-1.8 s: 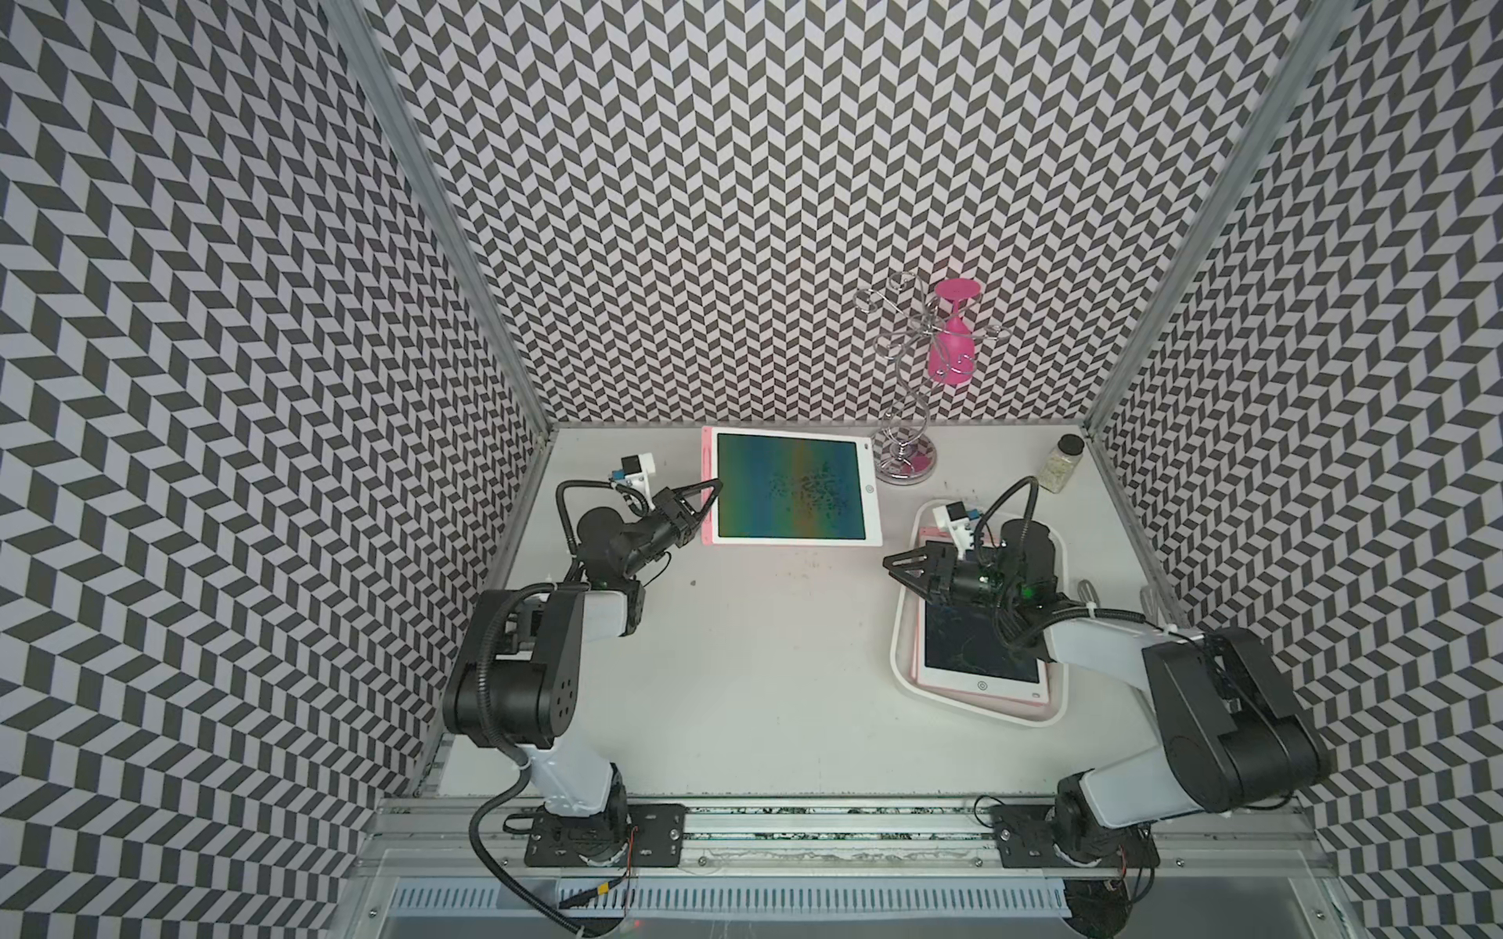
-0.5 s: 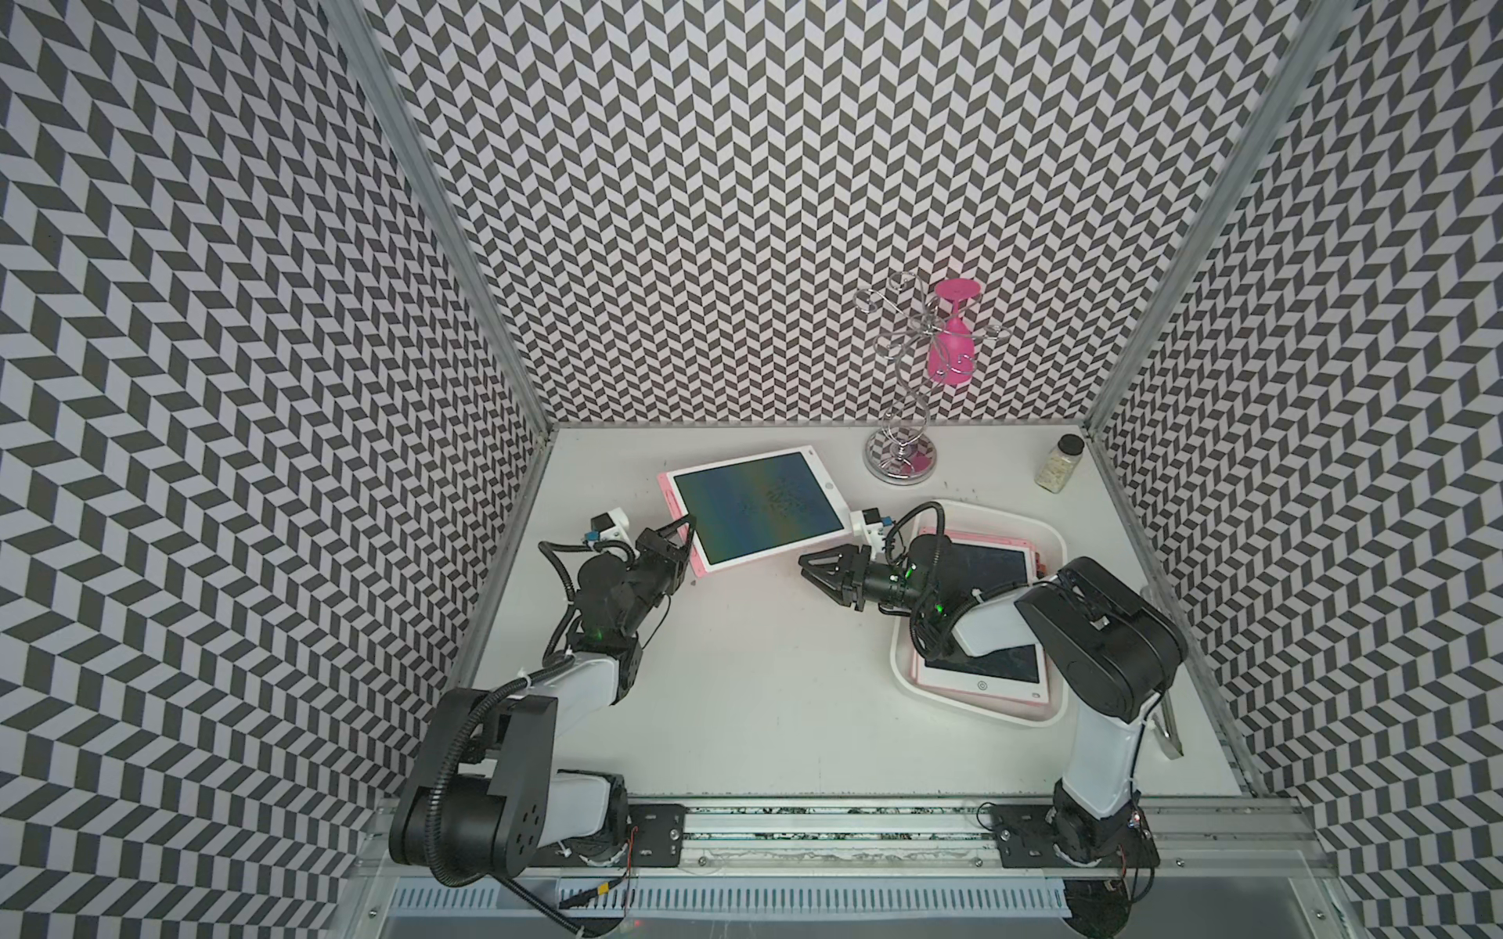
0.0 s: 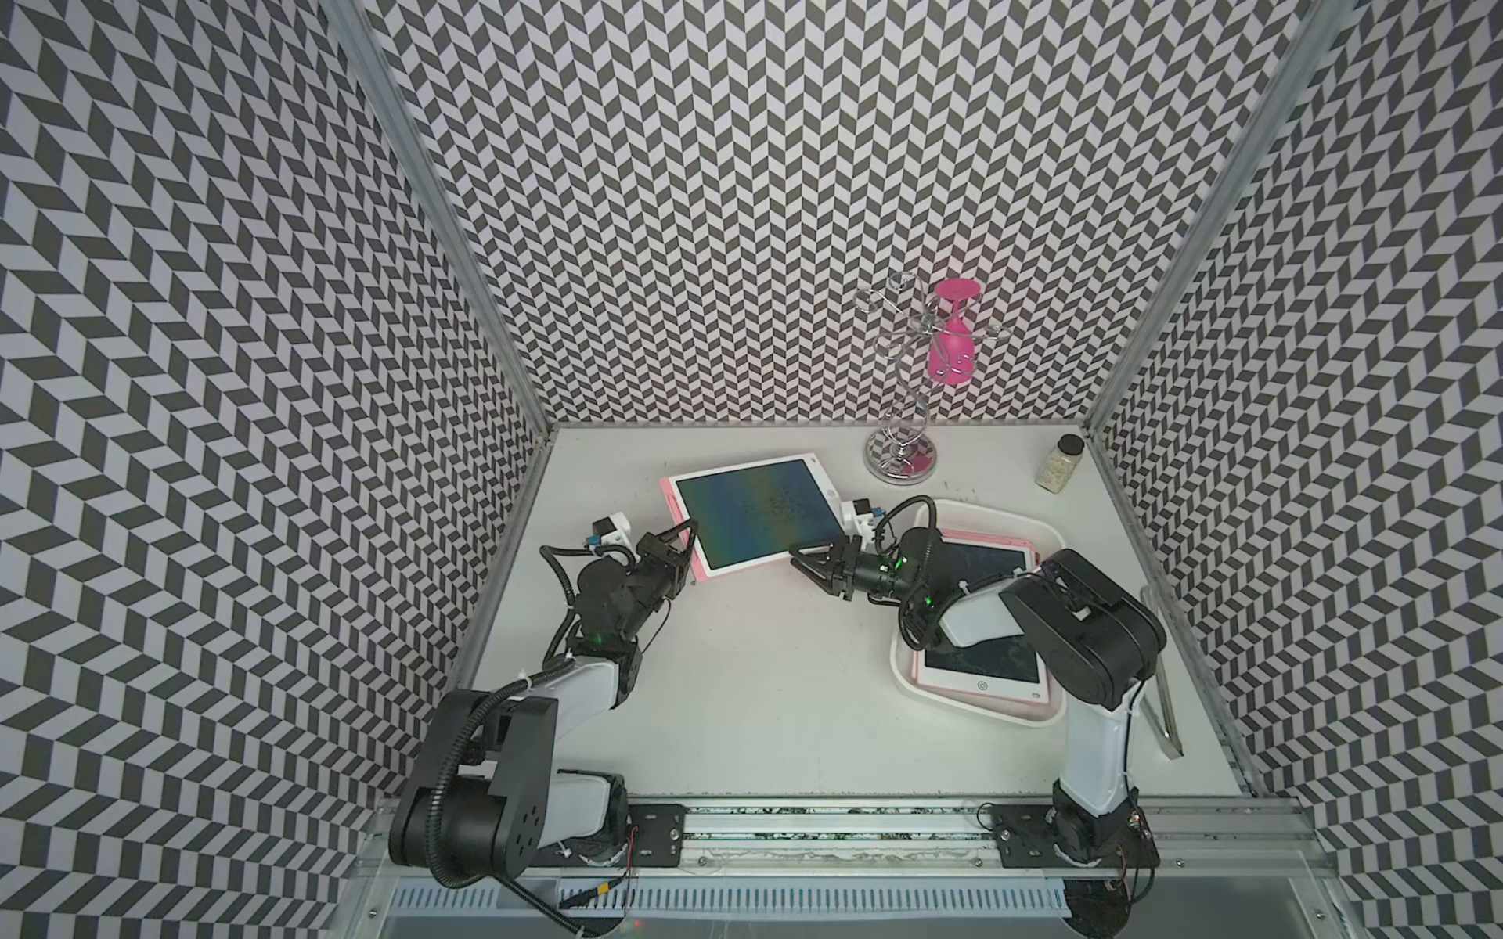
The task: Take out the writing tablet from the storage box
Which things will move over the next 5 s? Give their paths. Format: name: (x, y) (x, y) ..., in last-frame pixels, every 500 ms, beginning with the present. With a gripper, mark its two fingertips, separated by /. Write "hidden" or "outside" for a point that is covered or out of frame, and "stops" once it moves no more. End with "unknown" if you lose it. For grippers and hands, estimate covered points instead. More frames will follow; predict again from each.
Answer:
pink and white writing tablet with rainbow screen: (754, 514) (751, 505) (751, 499) (749, 495) (735, 503) (728, 509) (697, 527) (674, 539) stops
robot's left gripper: (695, 525)/(696, 524) (694, 522)/(695, 521) (701, 522)/(701, 521) (707, 530)/(709, 527) (693, 561)/(701, 549) (654, 565)/(665, 550) (604, 528)/(618, 512) (602, 536)/(617, 521) (607, 546)/(622, 530) (640, 541)/(661, 526) (688, 519)/(720, 510)
robot's right gripper: (790, 548)/(791, 559) (781, 534)/(782, 540) (784, 526)/(784, 531) (783, 509)/(783, 512) (770, 502)/(770, 504) (761, 511)/(761, 512) (723, 526)/(725, 527) (701, 538)/(705, 541) (691, 515)/(719, 529) (719, 515)/(761, 520) (800, 493)/(848, 496)

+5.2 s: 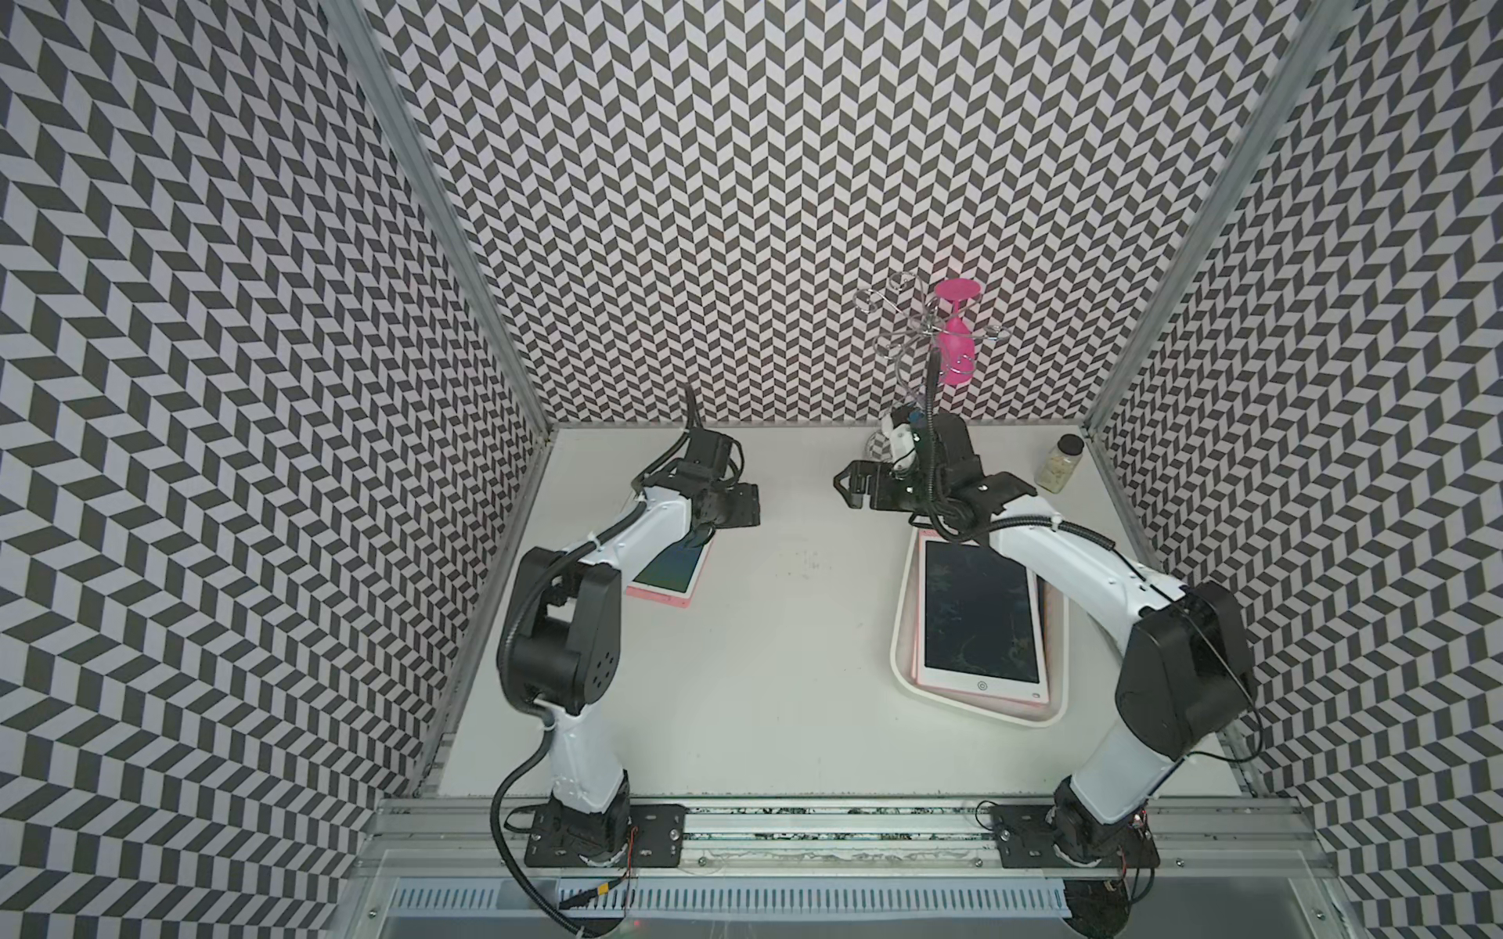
pink and white writing tablet with rainbow screen: (674, 535) (674, 535) (653, 540) (618, 547) stops
pink and white writing tablet with dark screen: (982, 613) (982, 613) (982, 613) (982, 613) (982, 613) (982, 613) (982, 613) (982, 613) (977, 613) (945, 608) (900, 610)
white storage box: (979, 610) (979, 610) (979, 610) (979, 610) (979, 610) (979, 610) (979, 610) (979, 610) (979, 610) (949, 609) (907, 608)
robot's left gripper: (719, 511)/(754, 508) (696, 505)/(731, 505) (685, 512)/(722, 513) (634, 525)/(670, 520) (627, 526)/(663, 519) (658, 496)/(695, 490) (814, 522)/(850, 527) (866, 551)/(901, 557) (906, 561)/(940, 569) (903, 570)/(909, 571) (824, 597)/(826, 596)
robot's right gripper: (838, 480)/(886, 484) (898, 528)/(950, 534) (918, 530)/(972, 538) (911, 546)/(964, 552) (926, 557)/(981, 566) (975, 567)/(1032, 587) (986, 589)/(1043, 612) (987, 593)/(1043, 618) (978, 592)/(1033, 614) (969, 585)/(1024, 604) (886, 570)/(937, 573)

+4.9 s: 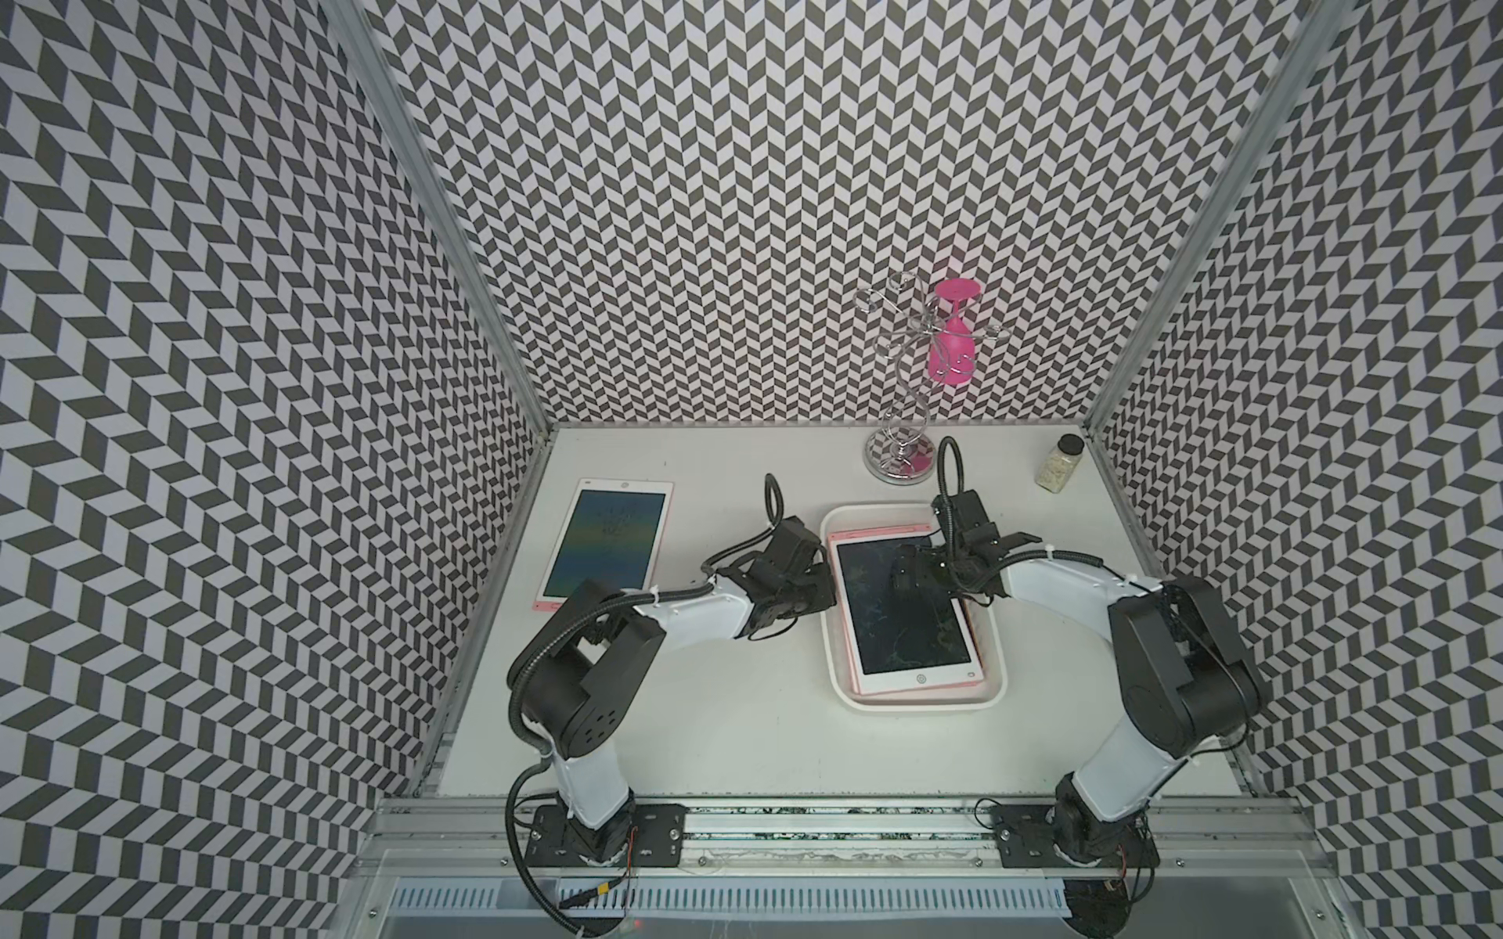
robot's left gripper: (831, 592)/(834, 591) (793, 614)/(814, 605) (762, 550)/(796, 546) (792, 508)/(826, 517) (804, 509)/(837, 524) (804, 507)/(827, 516) (802, 512)/(829, 525) (813, 543)/(820, 546) (812, 550)/(817, 551) (785, 590)/(789, 589) (795, 627)/(801, 627)
robot's right gripper: (894, 570)/(946, 575) (867, 580)/(916, 574) (892, 576)/(946, 573) (901, 607)/(954, 607) (901, 611)/(953, 611) (901, 619)/(952, 619) (903, 613)/(953, 615) (902, 613)/(951, 615) (909, 612)/(961, 616) (911, 574)/(965, 581) (932, 583)/(989, 589)

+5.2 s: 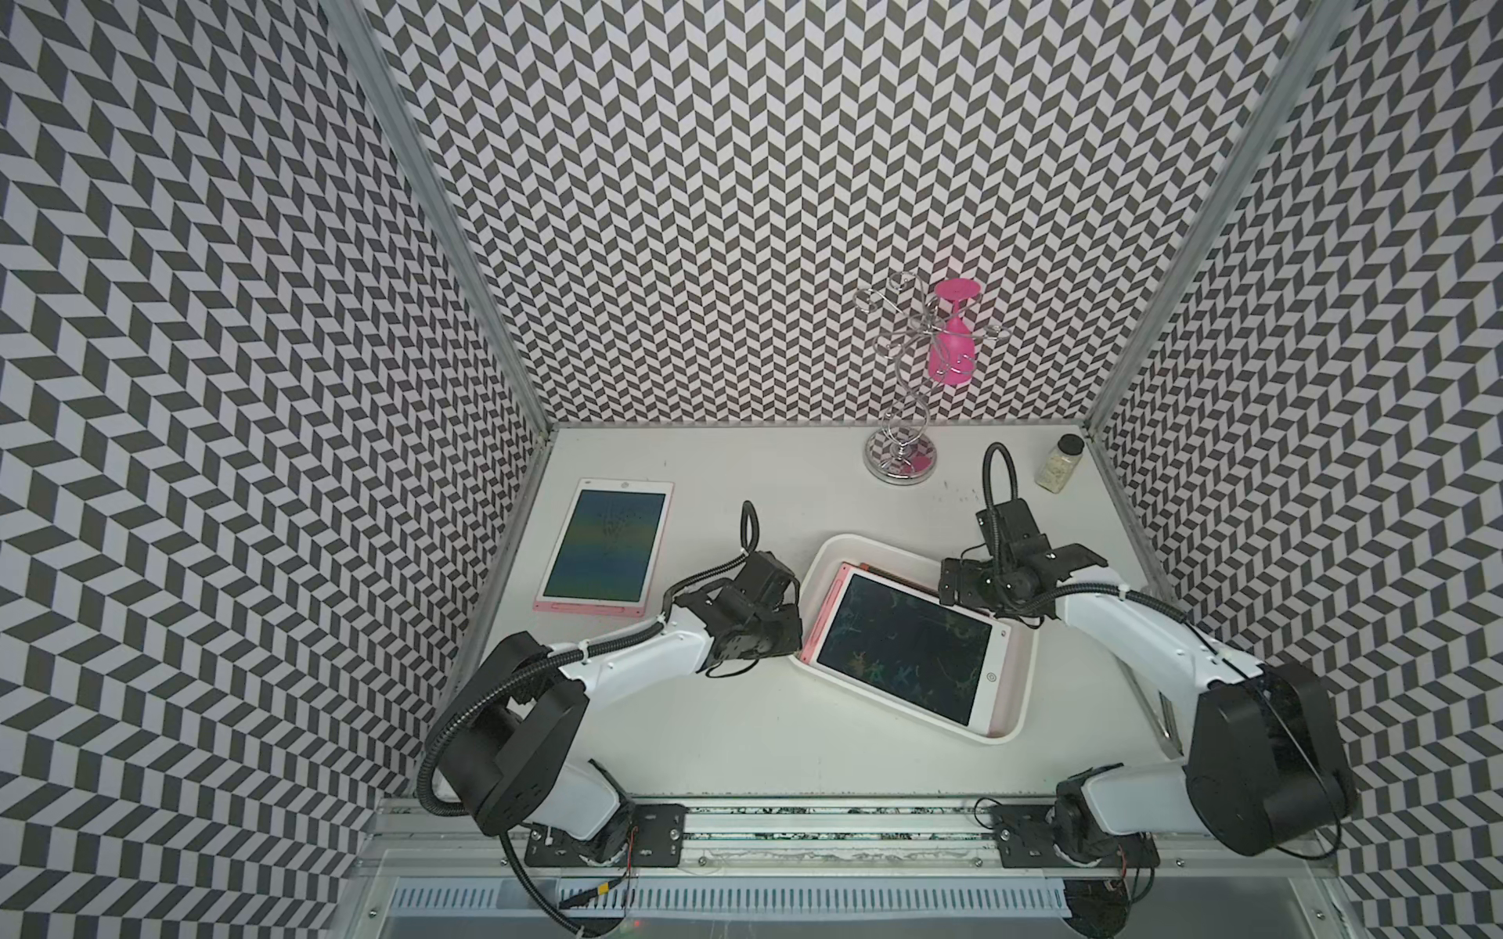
pink and white writing tablet with dark screen: (906, 646) (895, 660) (887, 664) (886, 663) (885, 652) (883, 641) (883, 641) (883, 640) (885, 635) (885, 619) (886, 608)
robot's left gripper: (793, 636)/(798, 635) (775, 658)/(779, 657) (769, 660)/(771, 659) (769, 660)/(772, 659) (775, 654)/(777, 653) (779, 650)/(782, 649) (778, 650)/(781, 649) (779, 649)/(782, 648) (781, 647)/(783, 647) stops
robot's right gripper: (943, 587)/(1001, 596) (946, 612)/(1004, 627) (932, 621)/(990, 634) (931, 628)/(991, 641) (922, 626)/(980, 638) (909, 622)/(964, 634) (933, 610)/(992, 621) (925, 595)/(982, 605) (920, 591)/(974, 601) (922, 583)/(967, 594) (912, 596)/(946, 603)

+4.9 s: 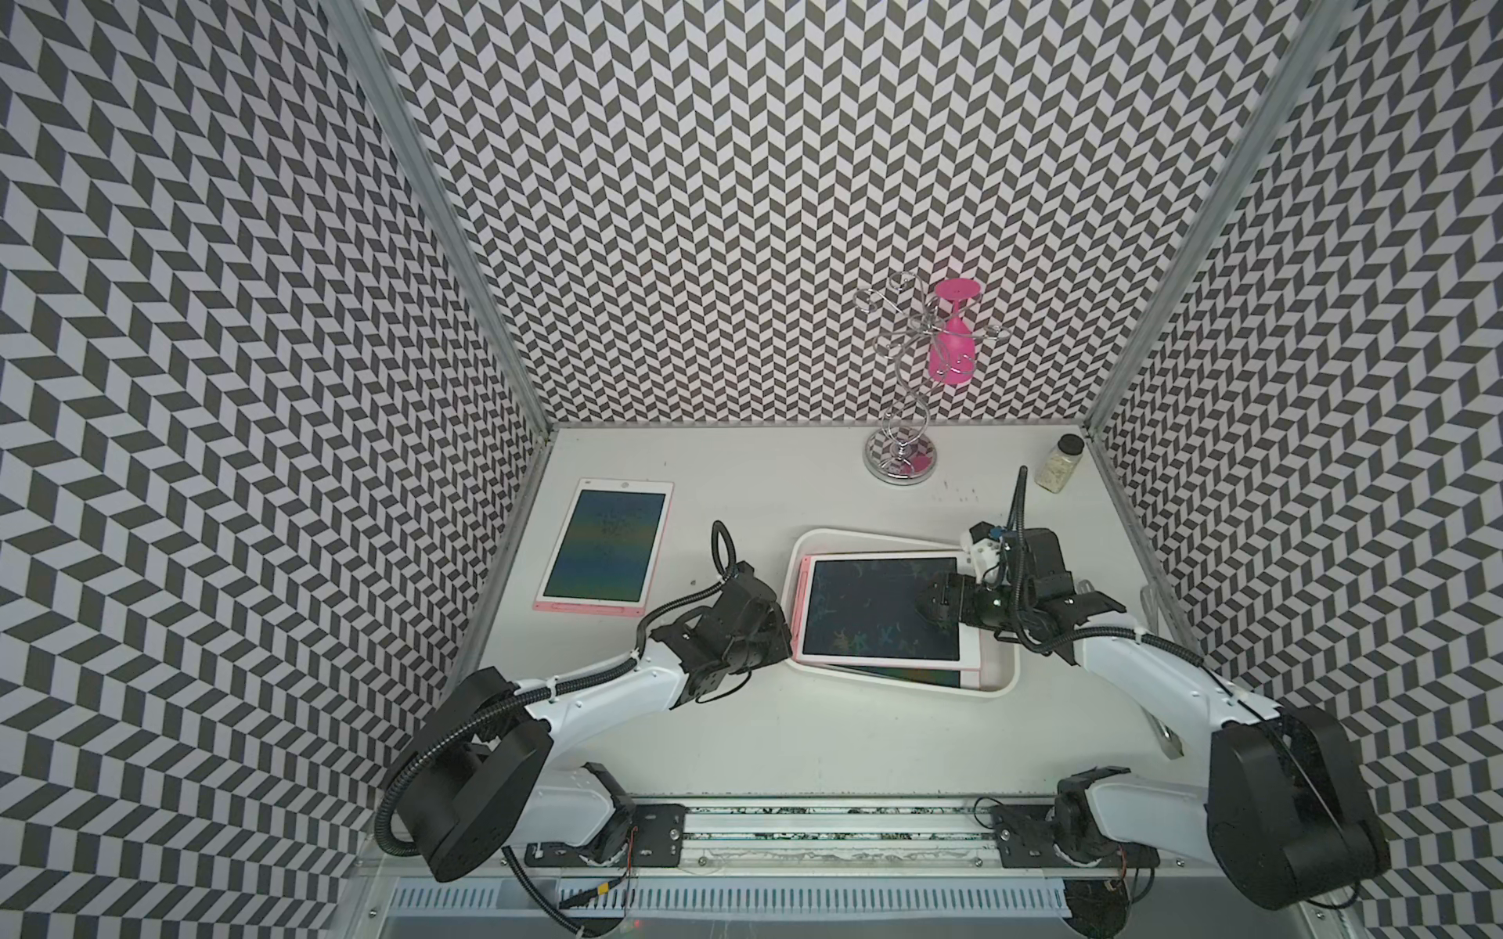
pink and white writing tablet with dark screen: (885, 608) (886, 606) (887, 604) (889, 592) (891, 574) (892, 556) (885, 549) (864, 549) (850, 552) stops
robot's left gripper: (785, 638)/(788, 637) (782, 637)/(793, 634) (780, 623)/(793, 620) (789, 585)/(806, 582) (754, 555)/(773, 551) (746, 546)/(767, 540) (751, 549)/(772, 543) (756, 552)/(777, 547) (771, 551)/(784, 548) (784, 540)/(784, 540) (786, 547)/(787, 547)
robot's right gripper: (912, 595)/(947, 603) (924, 591)/(950, 598) (930, 597)/(946, 602) (935, 595)/(938, 597) (940, 575)/(941, 576) (947, 548)/(948, 549) (943, 540)/(943, 541) (920, 539)/(920, 540) (906, 538)/(906, 540) (908, 538)/(909, 547) (923, 536)/(926, 549)

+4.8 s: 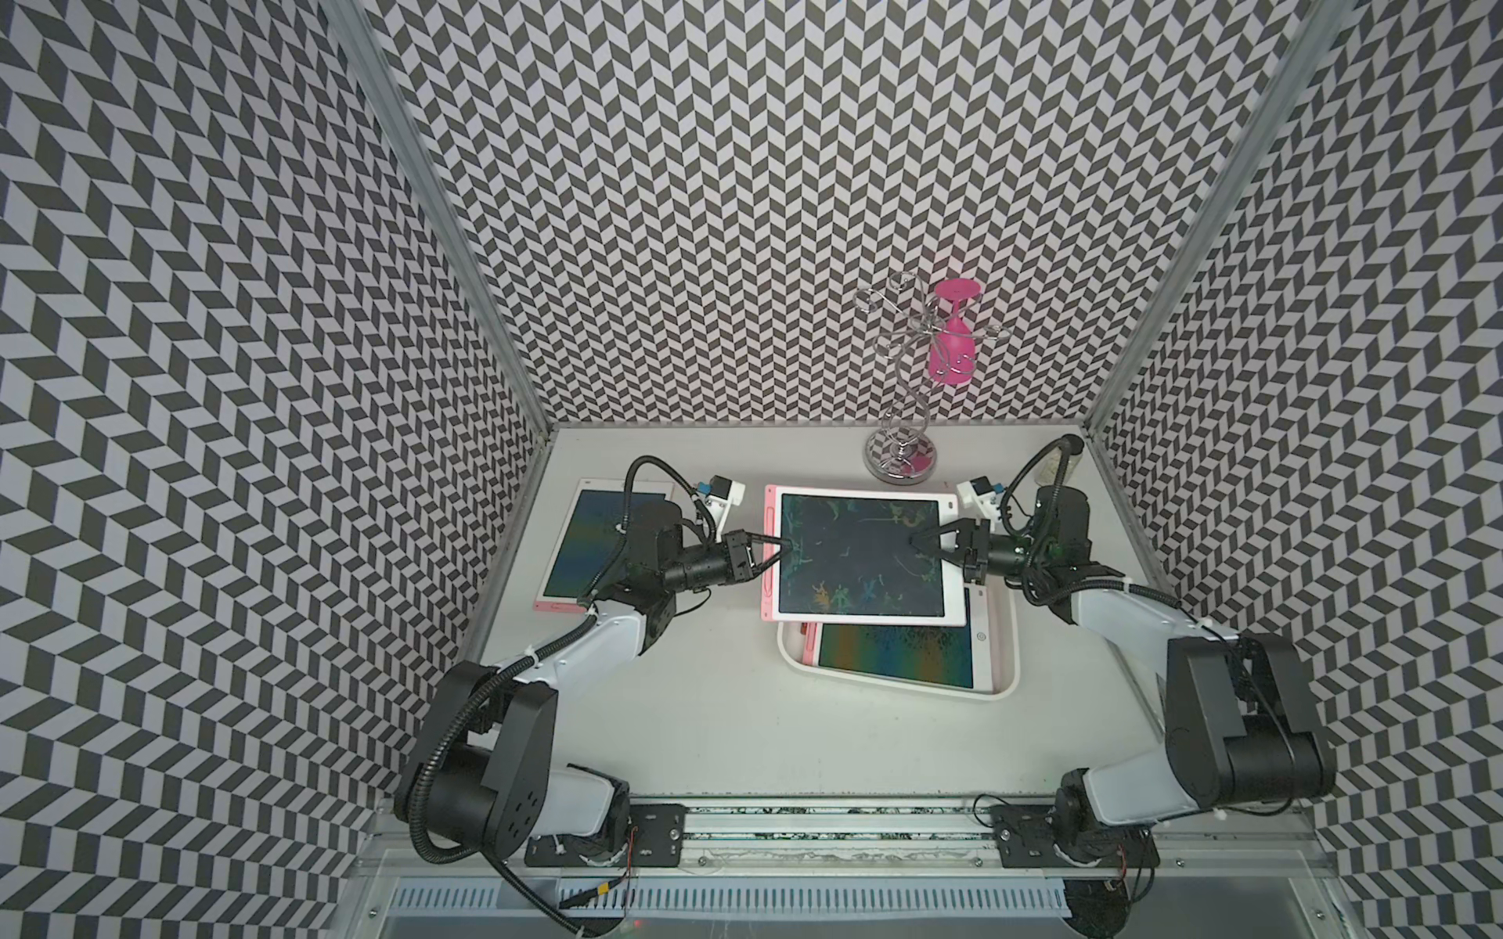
pink and white writing tablet with dark screen: (862, 554) (838, 552) (826, 523) (817, 502) (808, 500) (810, 503) (813, 505) (813, 500) (813, 500) (813, 501) (780, 511)
robot's left gripper: (787, 545)/(788, 545) (777, 539)/(778, 539) (761, 510)/(761, 510) (755, 511)/(756, 510) (755, 514)/(756, 513) (756, 515)/(757, 515) (758, 519)/(758, 518) (761, 520)/(762, 520) (766, 532)/(769, 524) (733, 539)/(742, 522) (634, 543)/(648, 522)
robot's right gripper: (914, 539)/(916, 549) (938, 529)/(944, 545) (951, 559)/(958, 579) (906, 565)/(908, 578) (871, 558)/(872, 571) (856, 539)/(855, 551) (848, 538)/(848, 549) (841, 527)/(841, 534) (840, 516)/(841, 518) (842, 515)/(842, 517) (813, 511)/(814, 513)

